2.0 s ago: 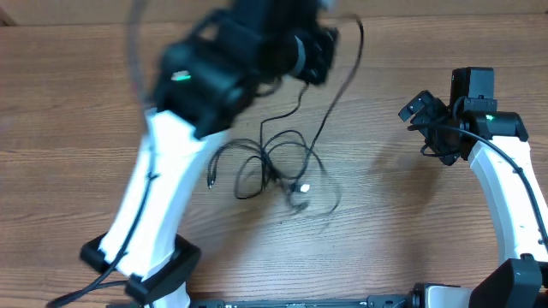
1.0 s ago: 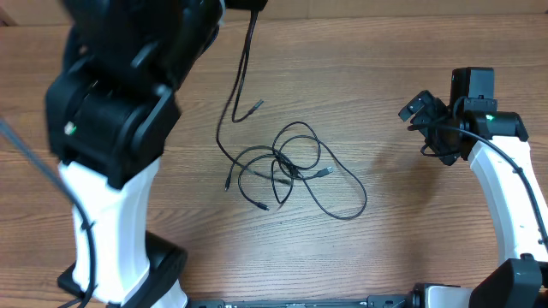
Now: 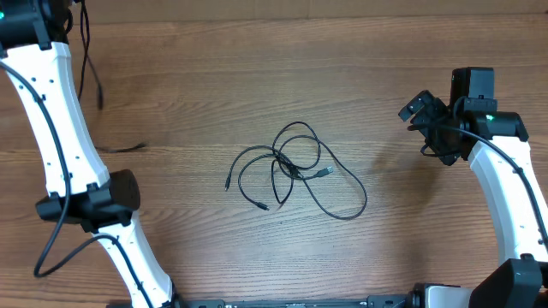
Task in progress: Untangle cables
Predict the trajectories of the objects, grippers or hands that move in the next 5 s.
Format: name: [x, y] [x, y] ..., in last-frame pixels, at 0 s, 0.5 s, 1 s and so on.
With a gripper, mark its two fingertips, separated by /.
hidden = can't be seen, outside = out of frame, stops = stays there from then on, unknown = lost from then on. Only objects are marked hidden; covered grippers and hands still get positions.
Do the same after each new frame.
black cable with dark plugs: [96, 81] [195, 17] [188, 44] [103, 74] [82, 79] [73, 79] [67, 79] stops
robot's left gripper: outside outside outside outside/[26, 23] [92, 61]/[126, 41] [142, 91]/[176, 85] [139, 102]/[144, 102] [91, 60]/[128, 54] [130, 55]/[161, 34] [228, 87]/[263, 72] [250, 108]/[292, 108]

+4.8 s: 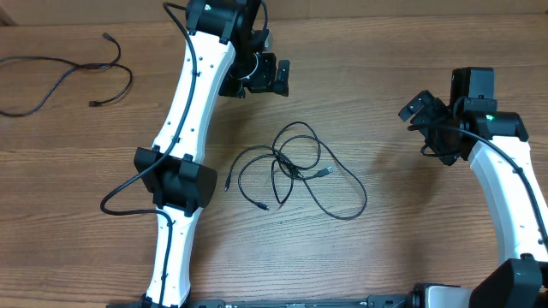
black cable with silver USB plug: [284, 166] [284, 166] [284, 166] [284, 166] [284, 167] [289, 139] [258, 140] [252, 174] [255, 177] stops
thin black cable: [301, 173] [301, 173] [301, 173] [301, 173] [304, 172] [307, 147] [269, 145] [238, 176] stops
robot's left gripper: [248, 96]/[288, 93] [219, 143]/[269, 147] [250, 173]/[296, 181] [262, 192]/[303, 193] [278, 199]/[278, 199] [312, 113]/[313, 113] [250, 98]/[252, 98] [312, 96]/[314, 96] [265, 145]/[303, 146] [282, 163]/[319, 161] [302, 165]/[316, 165]

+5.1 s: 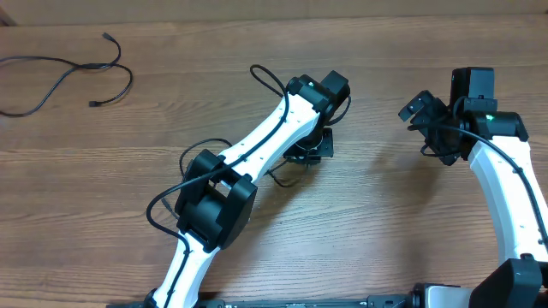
black cable with silver USB plug: [257, 175] [293, 135] [332, 71] [325, 75] [232, 50] [149, 74] [73, 113] [35, 141] [28, 159] [39, 163] [45, 167]
thin black cable: [235, 178] [258, 168] [276, 163] stops
robot's left gripper: [307, 163]/[308, 163] [329, 130]/[330, 130] [347, 11]/[347, 10] outside outside [110, 15]/[110, 15] [11, 43]/[11, 43] outside outside [8, 153]/[8, 152] [14, 189]/[19, 178]

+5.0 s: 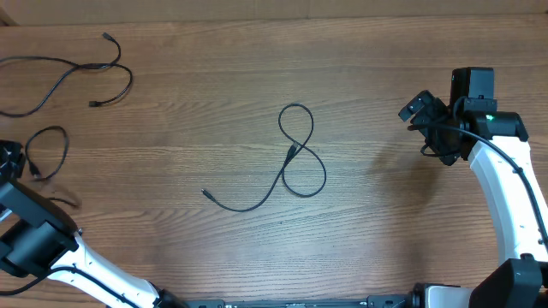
black cable with silver USB plug: [45, 167] [56, 171] [59, 171] [52, 174] [38, 178] [26, 182] [17, 187] [10, 190] stops
robot's left gripper: [14, 189]/[19, 178] [33, 185]/[49, 161] [46, 201]/[70, 165] [62, 202]/[79, 175] [62, 200]/[63, 200] outside outside outside/[5, 166] [45, 165]/[54, 153] [52, 176]/[52, 176] [55, 204]/[55, 204]

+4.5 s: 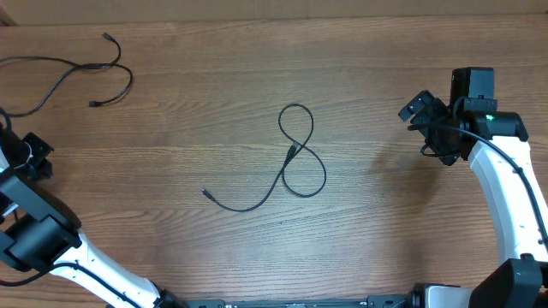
black cable with silver USB plug: [10, 190] [11, 192] [11, 195] [11, 198] [12, 201] stops
robot's left gripper: [52, 176]/[52, 176] [55, 204]/[55, 204] [33, 228]/[33, 227] [16, 209]/[17, 208] [84, 130]/[106, 104] [194, 106]/[226, 104] [252, 144]/[287, 158] [250, 153]/[286, 165] [191, 157]/[231, 154] [178, 155]/[222, 146] [212, 187]/[255, 178]

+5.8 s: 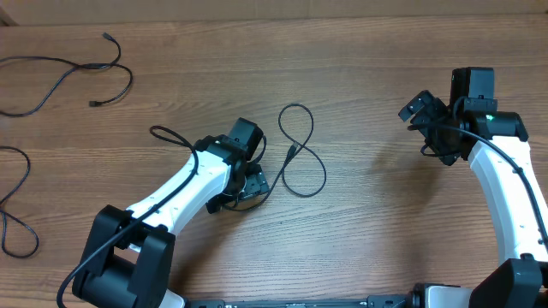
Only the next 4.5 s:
thin black cable: [278, 163] [278, 163] [278, 163] [278, 163] [278, 164] [282, 163] [296, 161] [306, 162] [307, 159] [308, 158]
robot's left gripper: [219, 204]/[254, 190] [210, 213]/[234, 197] [217, 207]/[230, 198] [218, 205]/[229, 198] [220, 201]/[220, 201] [219, 193]/[219, 193] [263, 172]/[263, 172] [290, 171]/[291, 171] [296, 171]/[296, 171] [287, 159]/[296, 164]

